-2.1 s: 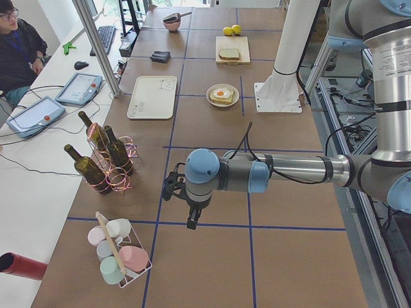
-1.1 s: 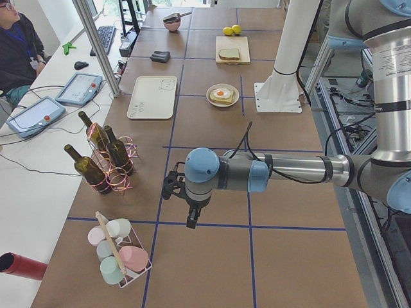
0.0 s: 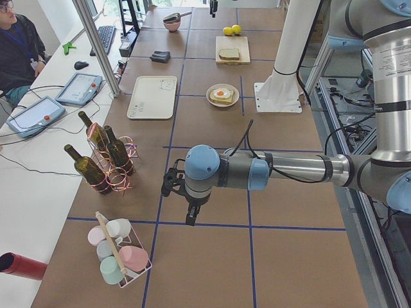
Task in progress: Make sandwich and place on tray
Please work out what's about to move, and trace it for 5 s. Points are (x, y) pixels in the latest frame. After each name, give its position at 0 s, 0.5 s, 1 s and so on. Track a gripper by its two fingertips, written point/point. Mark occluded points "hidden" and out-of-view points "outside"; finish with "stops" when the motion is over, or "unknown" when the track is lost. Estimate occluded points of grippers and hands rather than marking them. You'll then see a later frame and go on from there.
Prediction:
robot's right gripper: (216, 21)/(214, 18) (221, 37)/(220, 34) (226, 47)/(225, 44) (229, 50)/(228, 46) (230, 51)/(229, 49) (231, 51)/(230, 49) (231, 52)/(230, 50) (230, 51)/(230, 51) (231, 51)/(231, 50) (232, 49)/(232, 49) (228, 52)/(228, 52)

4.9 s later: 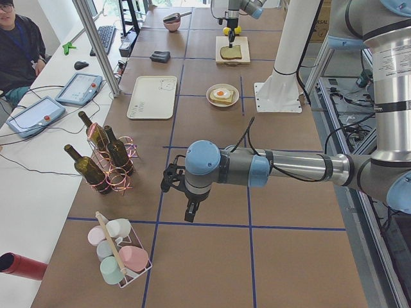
bread slice: (231, 52) (227, 65) (224, 77) (221, 90) stops
robot's left gripper: (190, 216)/(198, 193) (190, 216)/(198, 193) (190, 216)/(198, 193) (190, 216)/(198, 193) (190, 216)/(198, 193) (191, 217)/(198, 193) (186, 213)/(194, 190) (170, 201)/(181, 180) (163, 189)/(177, 170) (171, 164)/(182, 147) (192, 132)/(197, 115)
robot's right gripper: (229, 51)/(229, 51) (223, 60)/(223, 60) (223, 75)/(223, 75) (222, 85)/(222, 84) (224, 87)/(224, 87) (222, 86)/(222, 83) (213, 76)/(213, 70) (203, 56)/(201, 50) (202, 31)/(198, 25) (211, 15)/(207, 10) (216, 10)/(213, 4)

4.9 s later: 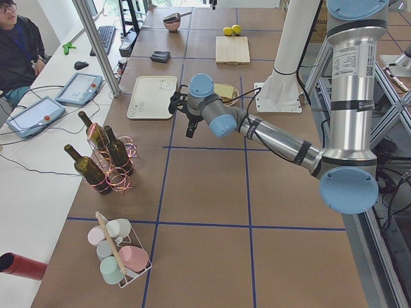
bread slice: (222, 91) hidden hidden hidden (222, 91) (222, 91) (222, 91) (222, 90) (213, 86) (203, 81) (187, 77)
white plate with egg toast: (222, 96) hidden hidden hidden (222, 96) (222, 96) (222, 96) (222, 94) (213, 90) (202, 85) (186, 82)
robot's left gripper: (190, 136)/(196, 118) (202, 116)/(204, 101) (210, 110)/(210, 96) (216, 111)/(217, 102) (220, 110)/(221, 102) (223, 110)/(224, 104) (224, 109)/(224, 104) (224, 106)/(224, 106) (220, 104)/(220, 103) (208, 98)/(208, 98) (190, 94)/(190, 94)

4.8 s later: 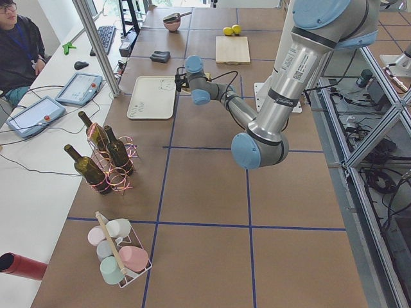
bread slice: (196, 78) (173, 76) (159, 77) (155, 81) (155, 86) (154, 90) (155, 89) (155, 89) hidden hidden (155, 89)
white plate with egg toast: (196, 82) (171, 81) (158, 81) (155, 86) (154, 91) (153, 94) stops
robot's left gripper: (198, 96)/(198, 95) (179, 93)/(179, 92) (165, 92)/(165, 92) (158, 99)/(158, 98) (156, 103)/(155, 102) (156, 105)/(155, 99) (155, 102)/(154, 89) (159, 95)/(160, 81) (164, 99)/(169, 85) (156, 122)/(165, 108) (157, 167)/(167, 151)

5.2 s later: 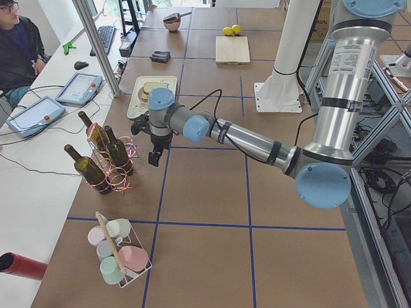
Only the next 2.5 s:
robot's left gripper: (165, 184)/(174, 167) (182, 205)/(189, 185) (185, 208)/(191, 186) (187, 210)/(192, 188) (191, 212)/(195, 190) (191, 211)/(195, 189)

